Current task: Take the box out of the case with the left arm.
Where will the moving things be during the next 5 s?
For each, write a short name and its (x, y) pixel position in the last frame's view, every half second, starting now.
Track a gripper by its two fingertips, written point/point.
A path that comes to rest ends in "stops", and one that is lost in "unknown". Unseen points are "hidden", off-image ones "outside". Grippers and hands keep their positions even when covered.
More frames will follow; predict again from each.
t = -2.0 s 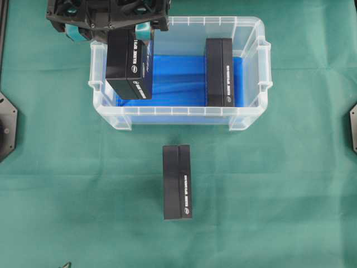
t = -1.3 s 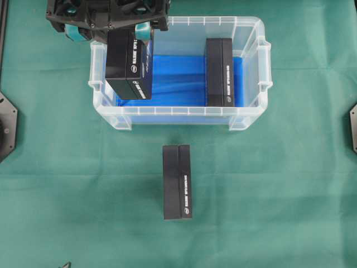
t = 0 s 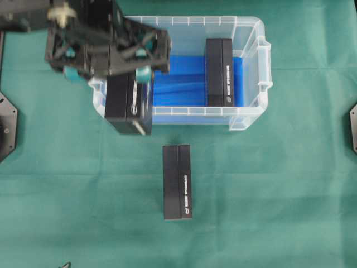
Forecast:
black camera box: (129, 91) (121, 136) (113, 171) (109, 166) (113, 167) (116, 169) (119, 170) stops
robot's left gripper: (111, 72)/(143, 73) (103, 133)/(135, 134) (93, 167)/(125, 167) (91, 164)/(121, 164) (97, 166)/(123, 166) (109, 172)/(133, 172) (107, 174)/(131, 174) (103, 178)/(142, 178) (98, 176)/(138, 176) (68, 161)/(115, 164) (67, 159)/(114, 162)

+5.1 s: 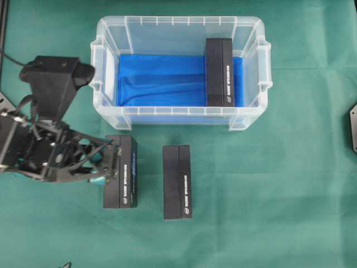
robot's left gripper: (61, 160)/(108, 164) (10, 153)/(54, 160) (2, 145)/(46, 151) (5, 86)/(49, 90) (1, 62)/(45, 64) (3, 62)/(46, 64) (26, 61)/(70, 63) (95, 47)/(141, 50) (165, 43)/(212, 46) (201, 55)/(246, 60) (204, 59)/(247, 64)

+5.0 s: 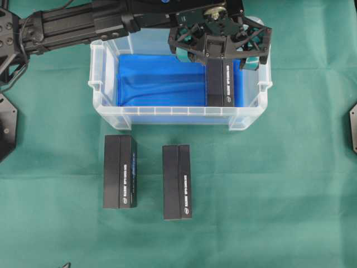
robot's left gripper: (204, 58)/(247, 64) (206, 57)/(250, 62) (206, 57)/(250, 62) (206, 57)/(250, 62) (205, 58)/(248, 63) (204, 63)/(245, 68) (201, 65)/(240, 69) (201, 67)/(239, 71) (201, 68)/(239, 72) (211, 71)/(234, 72) (209, 72)/(233, 72)

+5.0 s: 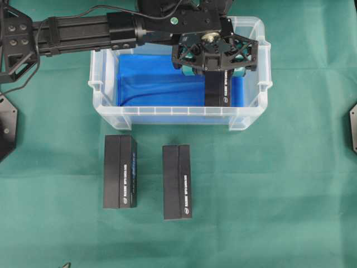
black camera box: (218, 73) (218, 71) (221, 64) (217, 56) (215, 55) (215, 55) (215, 62) (218, 101) (221, 140) (221, 162) (222, 163)
robot's left gripper: (209, 71)/(233, 72) (209, 67)/(233, 68) (210, 50)/(239, 50) (202, 35)/(234, 35) (201, 35)/(233, 35) (201, 35)/(233, 35) (201, 34)/(233, 34) (204, 59)/(237, 59) (205, 130)/(239, 130) (204, 146)/(239, 148) (206, 146)/(240, 148)

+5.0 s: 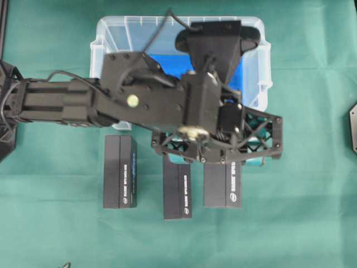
black camera box: (222, 163) (220, 171) (218, 179) (213, 181) (214, 181) (218, 179) stops
robot's left gripper: (206, 146)/(240, 147) (216, 162)/(245, 163) (209, 177)/(234, 177) (202, 177)/(227, 177) (205, 177)/(229, 178) (200, 177)/(239, 178) (201, 173)/(243, 174) (204, 168)/(250, 169) (198, 166)/(244, 168) (131, 157)/(177, 162) (50, 146)/(91, 152)

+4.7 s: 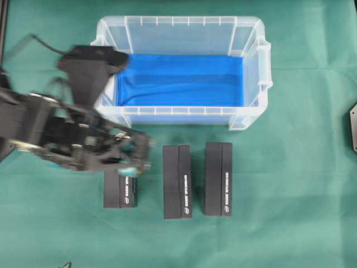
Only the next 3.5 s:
robot's left gripper: (97, 154)/(142, 159) (31, 143)/(70, 148) (25, 143)/(63, 149) (26, 125)/(64, 129) (11, 89)/(52, 89) (9, 72)/(50, 71) stops

